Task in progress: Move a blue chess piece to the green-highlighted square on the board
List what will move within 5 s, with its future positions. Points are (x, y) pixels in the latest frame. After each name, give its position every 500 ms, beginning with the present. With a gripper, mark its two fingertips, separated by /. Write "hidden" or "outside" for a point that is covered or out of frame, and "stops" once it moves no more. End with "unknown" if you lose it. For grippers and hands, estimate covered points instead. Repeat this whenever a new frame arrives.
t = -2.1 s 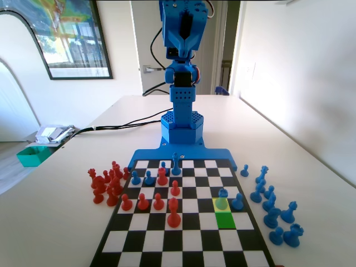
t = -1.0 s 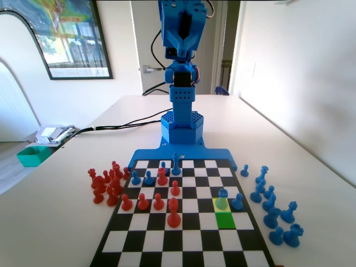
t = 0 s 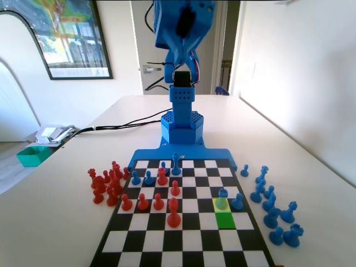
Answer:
gripper: (175, 82)/(175, 82) (149, 124)/(149, 124) (163, 152)/(163, 152) (186, 173)/(186, 173) (206, 187)/(207, 187) (214, 195)/(224, 198) (216, 206)/(226, 209) (219, 208)/(229, 211) (217, 209)/(226, 212) (213, 210)/(220, 212) (215, 210)/(218, 211)

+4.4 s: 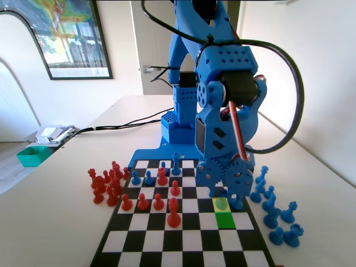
blue chess knight: (222, 199) (224, 205) (226, 210) (227, 214) stops
gripper: (213, 209)/(221, 211) (214, 210)/(217, 211) (220, 219)/(224, 220) (218, 226)/(222, 227) (217, 225)/(221, 226) (217, 225)/(230, 230) (223, 218)/(241, 224) (219, 158)/(219, 158) (193, 93)/(193, 93) (182, 86)/(182, 86) (180, 88)/(180, 88)

